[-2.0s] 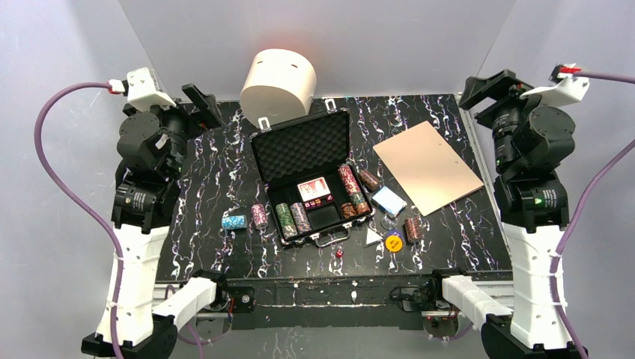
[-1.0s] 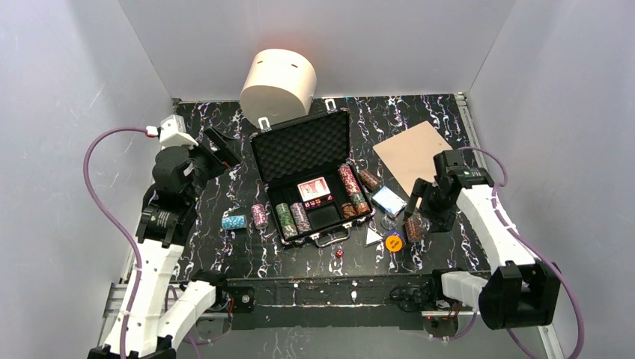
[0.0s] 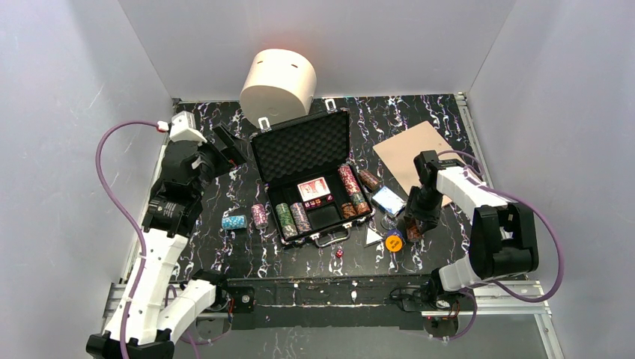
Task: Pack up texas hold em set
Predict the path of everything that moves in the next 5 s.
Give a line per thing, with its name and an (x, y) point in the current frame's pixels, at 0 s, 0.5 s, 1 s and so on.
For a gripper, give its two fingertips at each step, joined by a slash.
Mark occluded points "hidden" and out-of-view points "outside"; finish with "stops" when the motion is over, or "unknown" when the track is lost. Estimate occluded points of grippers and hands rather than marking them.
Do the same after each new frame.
brown poker chip stack: (412, 230) (412, 229) (409, 214) (368, 186) (335, 178) (337, 178) (335, 182) (335, 184) (335, 184) (333, 180) (333, 179)
robot's left gripper: (221, 154)/(245, 140) (223, 153)/(247, 140) (221, 150)/(246, 136) (216, 163)/(240, 149) (216, 172)/(241, 156) (219, 168)/(243, 153) (228, 166)/(252, 153) (226, 165)/(251, 153) (228, 163)/(253, 151) (230, 165)/(254, 153) (231, 168)/(255, 156)
robot's right gripper: (407, 227)/(422, 232) (405, 228)/(420, 232) (405, 209)/(419, 212) (359, 181)/(373, 183) (328, 171)/(341, 170) (332, 173)/(344, 169) (328, 178)/(340, 174) (329, 183)/(342, 178) (331, 175)/(341, 173) (341, 191)/(343, 191) (342, 190)/(343, 190)

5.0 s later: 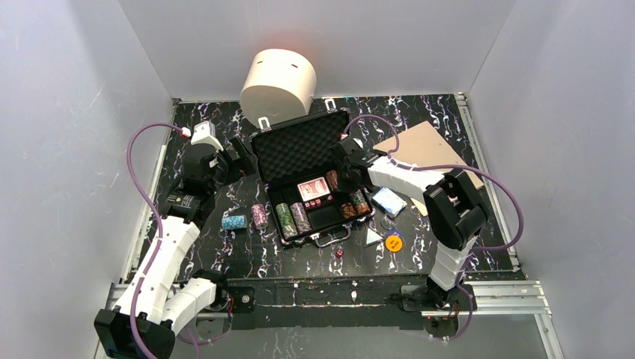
brown poker chip stack: hidden (369, 181) (369, 181) (369, 181) (369, 181) (364, 181) (354, 181) (344, 185) (342, 193) stops
robot's left gripper: (231, 168)/(255, 156) (228, 168)/(253, 157) (217, 168)/(243, 155) (212, 165)/(239, 152) (213, 165)/(240, 153) stops
robot's right gripper: (341, 190)/(343, 190) (341, 188)/(344, 188) (361, 154)/(385, 154) (366, 177)/(379, 172) (365, 185)/(377, 179) (368, 183)/(378, 177) (363, 168)/(375, 164) (337, 181)/(349, 179) (338, 190)/(350, 188) (338, 195)/(351, 193) (338, 197)/(351, 195)

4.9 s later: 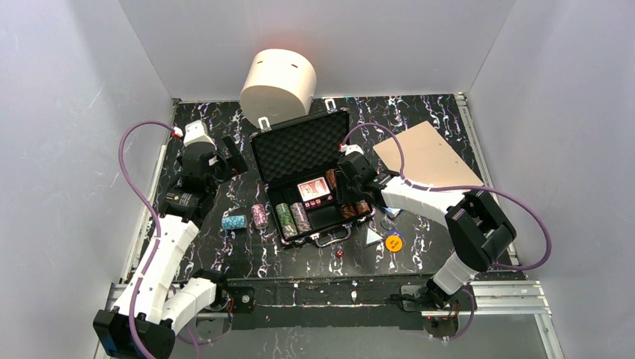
robot's left gripper: (215, 169)/(241, 155) (215, 170)/(241, 157) (215, 172)/(241, 158) (215, 172)/(241, 158) (218, 171)/(245, 159) (214, 174)/(239, 161) (222, 176)/(245, 161) (221, 187)/(243, 172) (217, 191)/(241, 177) (218, 183)/(242, 169) (219, 180)/(243, 167)
robot's right gripper: (338, 196)/(350, 194) (337, 199)/(349, 196) (336, 201)/(348, 198) (336, 195)/(351, 191) (340, 186)/(353, 183) (361, 185)/(389, 185) (393, 187)/(417, 202) (367, 202)/(385, 210) (342, 247)/(356, 242) (336, 254)/(350, 246) (331, 254)/(341, 248)

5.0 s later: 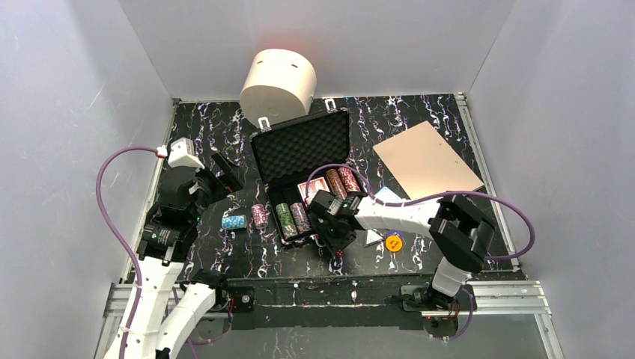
red die: (339, 254) (339, 254) hidden (324, 203) (328, 201) stops
robot's right gripper: (331, 254)/(341, 248) (335, 255)/(341, 250) (331, 246)/(335, 242) (314, 199)/(320, 197) (323, 198)/(328, 195) stops

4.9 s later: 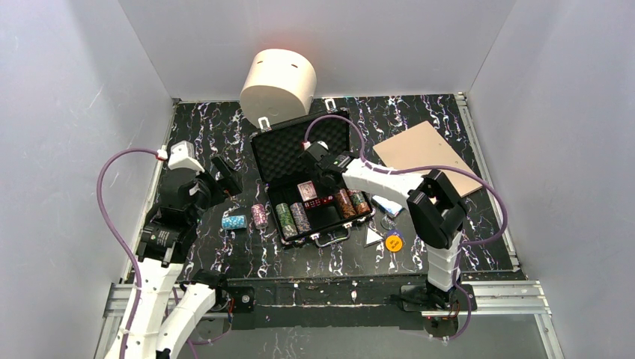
robot's left gripper: (216, 186)/(241, 173) (256, 190)/(277, 185) (314, 187)/(335, 191) (327, 193)/(338, 200) (327, 196)/(337, 203) (326, 199)/(332, 204) (327, 199)/(333, 204) (325, 190)/(337, 199) (327, 196)/(328, 197) stops
robot's right gripper: (321, 195)/(327, 193) (345, 180)/(358, 183) (381, 193)/(393, 199) (391, 205)/(401, 211) (394, 204)/(404, 210) stops

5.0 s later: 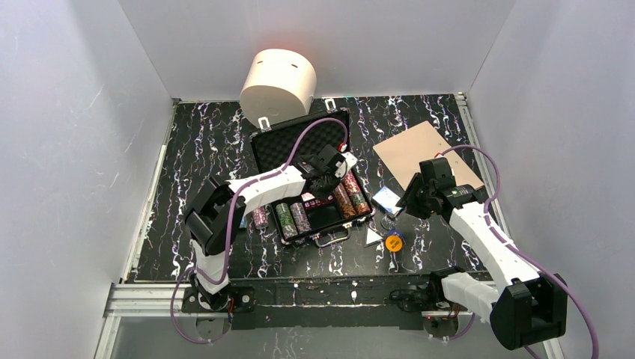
robot's left gripper: (324, 195)/(324, 196) (325, 197)/(326, 198) (324, 196)/(325, 197) (324, 197)/(324, 198) (324, 198)/(325, 198) (324, 199)/(324, 199) (321, 194)/(326, 197) (321, 160)/(338, 167) (317, 147)/(345, 154) (321, 135)/(349, 142) (322, 126)/(351, 133)
robot's right gripper: (397, 203)/(408, 210) (397, 204)/(408, 210) (397, 204)/(407, 210) (397, 204)/(407, 210) (397, 203)/(407, 210) (397, 203)/(407, 209) (396, 199)/(407, 206) (386, 189)/(407, 195) (382, 200)/(402, 197) (381, 203)/(397, 194) (382, 207)/(397, 194)

